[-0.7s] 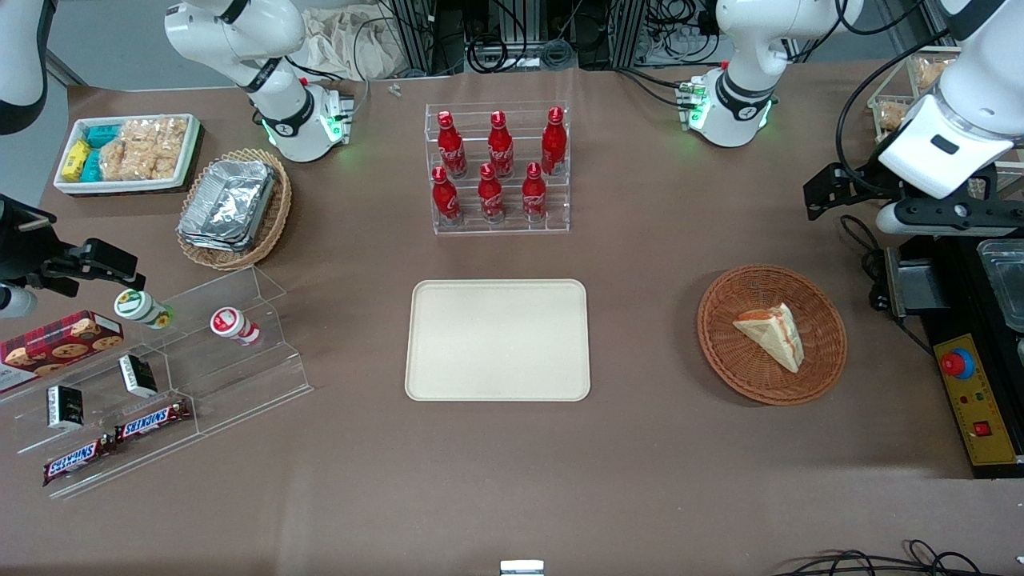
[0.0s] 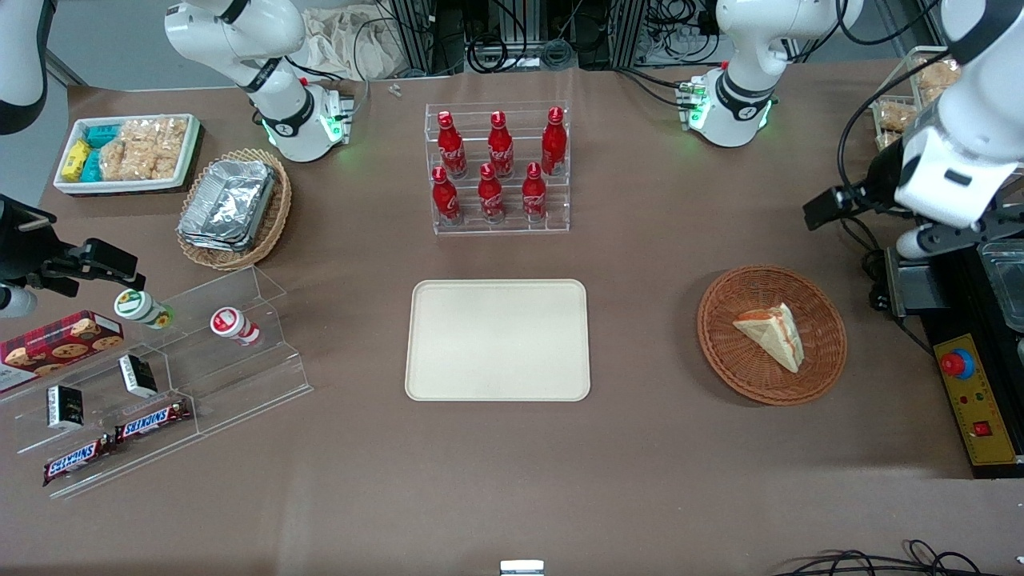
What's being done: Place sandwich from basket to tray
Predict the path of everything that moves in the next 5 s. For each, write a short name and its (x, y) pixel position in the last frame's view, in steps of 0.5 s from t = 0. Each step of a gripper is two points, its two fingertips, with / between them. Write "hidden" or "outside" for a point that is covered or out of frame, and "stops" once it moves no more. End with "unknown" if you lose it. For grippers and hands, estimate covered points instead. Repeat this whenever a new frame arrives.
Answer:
triangular sandwich: (773, 334) (773, 334) (773, 334) (773, 334) (775, 335) (771, 315) (721, 293) (637, 291) (580, 312) (568, 326) (566, 328)
gripper: (812, 236)/(871, 219) (814, 289)/(857, 259) (785, 330)/(814, 296) (766, 347)/(792, 315) (765, 343)/(781, 325) (792, 313)/(802, 304) (710, 281)/(720, 278) (632, 273)/(643, 272) (568, 300)/(578, 300) (555, 311)/(564, 311) (548, 324)/(584, 324)

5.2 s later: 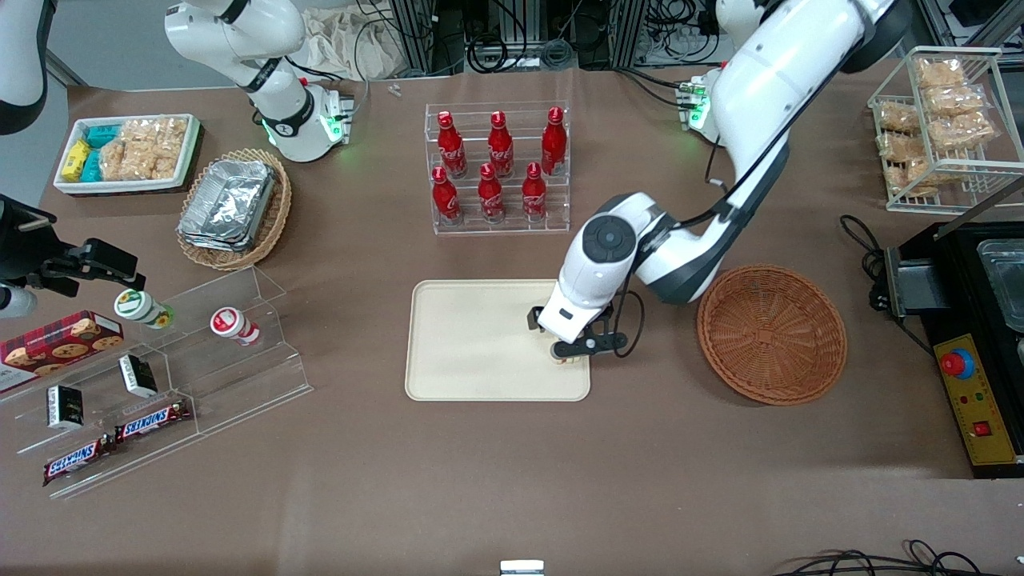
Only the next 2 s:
gripper: (543, 334)/(586, 328) (606, 305)/(658, 290) (715, 274)/(772, 263) (812, 210)/(876, 204) unknown

